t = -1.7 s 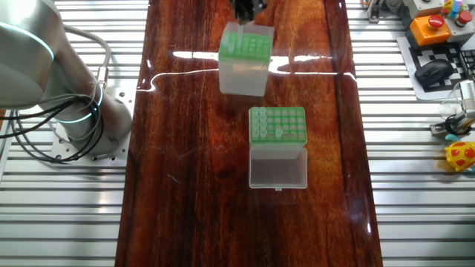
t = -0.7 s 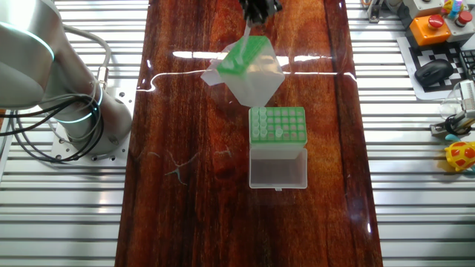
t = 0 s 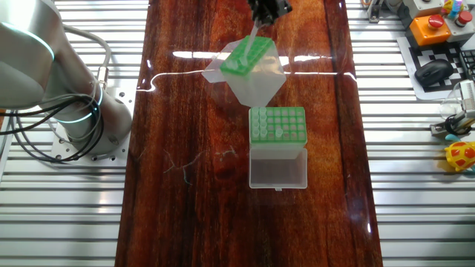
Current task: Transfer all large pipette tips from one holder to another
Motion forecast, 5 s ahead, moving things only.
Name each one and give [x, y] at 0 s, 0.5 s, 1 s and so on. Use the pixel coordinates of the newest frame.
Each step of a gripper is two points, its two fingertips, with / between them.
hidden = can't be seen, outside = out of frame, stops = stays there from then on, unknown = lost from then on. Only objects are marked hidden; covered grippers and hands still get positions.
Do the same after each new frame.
large clear pipette tip: [251, 40] [256, 33] [255, 24] [254, 17] [247, 11] [252, 15] [258, 25] [256, 23] [270, 45] [274, 55] [278, 86]
gripper: [258, 20]/[260, 24] [264, 12]/[266, 15] [261, 4]/[264, 8] outside outside outside [264, 3]/[267, 6] [263, 4]/[266, 7] [277, 34]/[279, 37] [276, 37]/[279, 40] [287, 75]/[291, 79]

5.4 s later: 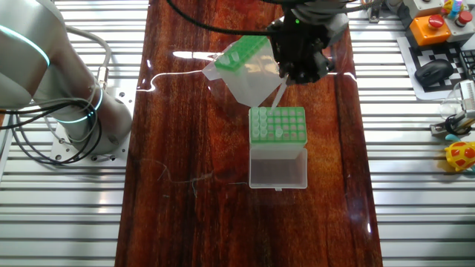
large clear pipette tip: [281, 91] [280, 100] [280, 108] [277, 110] [275, 111] [272, 122] [270, 131] stops
gripper: [286, 77]/[289, 80] [291, 89]/[294, 93] [285, 94]/[288, 98] [283, 92]/[287, 95] [278, 95]/[281, 98] [277, 97]/[282, 102] [271, 89]/[287, 107] [266, 64]/[283, 85] [266, 59]/[280, 78] [259, 51]/[270, 63] [255, 47]/[265, 59]

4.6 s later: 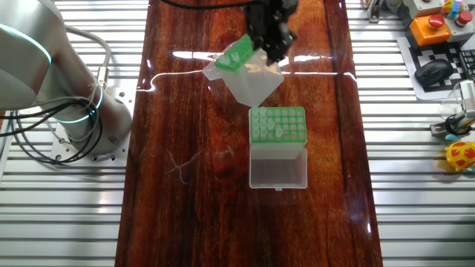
translucent tip holder box with green rack: [246, 69] [246, 69] [246, 69] [246, 69] [246, 69] [246, 69] [247, 69] [248, 69] [250, 69] [252, 66] [256, 61]
large clear pipette tip: [239, 65] [239, 65] [239, 65] [239, 65] [239, 65] [239, 65] [241, 66] [243, 66] [246, 67] [250, 66] [255, 63]
gripper: [259, 51]/[270, 63] [255, 47]/[265, 59] [251, 39]/[261, 50] [248, 37]/[258, 48] [241, 45]/[252, 54] [233, 52]/[243, 61] [232, 53]/[242, 63] [240, 56]/[244, 59] [245, 55]/[248, 57] [248, 53]/[250, 57] [254, 47]/[256, 51]

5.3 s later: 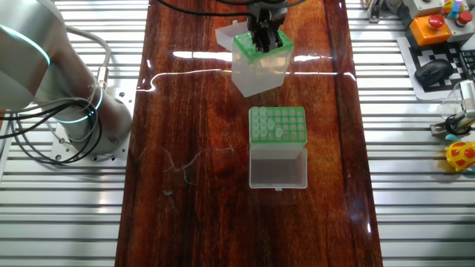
gripper: [257, 44]/[258, 48] [257, 44]/[258, 48] [257, 44]/[259, 48] [257, 44]/[259, 48] [256, 45]/[259, 49] [258, 46]/[260, 50] [258, 49]/[260, 53] [257, 52]/[259, 56] [255, 53]/[258, 57] [255, 54]/[257, 57] [252, 57]/[254, 61]

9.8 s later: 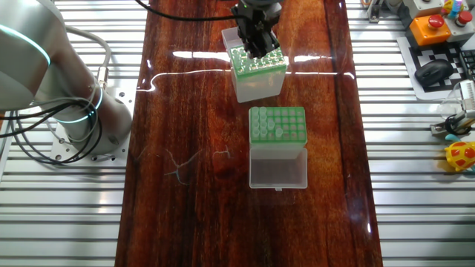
large clear pipette tip: [250, 68] [251, 65] [252, 63] [249, 58] [249, 58] [249, 56] [245, 51] [243, 49] [243, 48] [250, 60] [250, 60]
gripper: [250, 51]/[252, 55] [250, 51]/[252, 55] [254, 44]/[257, 48] [252, 40]/[255, 44] [253, 40]/[255, 44] [251, 35]/[254, 39] [247, 25]/[250, 30] [246, 27]/[249, 31] [247, 28]/[250, 32] [252, 38]/[256, 42] [252, 38]/[256, 42]

